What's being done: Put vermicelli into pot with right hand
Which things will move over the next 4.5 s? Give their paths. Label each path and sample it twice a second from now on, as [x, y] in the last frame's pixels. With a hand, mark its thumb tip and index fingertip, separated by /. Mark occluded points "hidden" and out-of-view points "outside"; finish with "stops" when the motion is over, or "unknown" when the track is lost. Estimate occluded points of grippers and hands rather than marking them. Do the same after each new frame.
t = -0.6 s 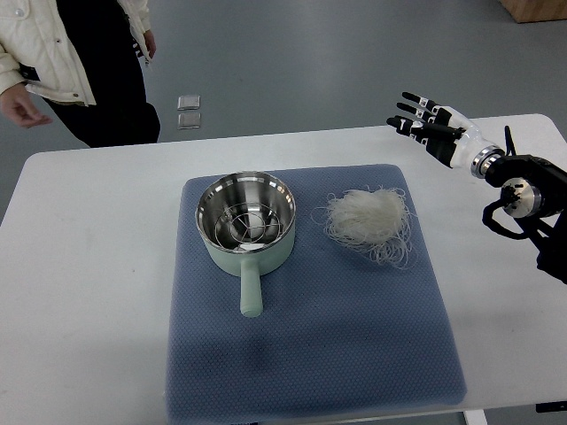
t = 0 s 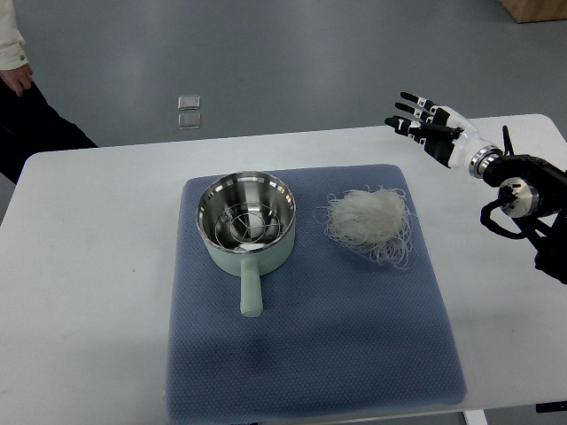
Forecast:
white vermicelli bundle: [369, 222] [369, 222] [369, 222] [369, 222] [369, 222] [368, 208] [318, 152] [254, 164] [239, 201] [242, 208]
right robot hand: [386, 121]/[401, 94] [382, 128]/[394, 96] [378, 144]/[383, 107] [379, 200]/[353, 150] [379, 234]/[342, 190] [375, 214]/[354, 172] [324, 152]/[312, 108] [262, 165]/[243, 116] [272, 181]/[241, 127] [349, 146]/[347, 102]

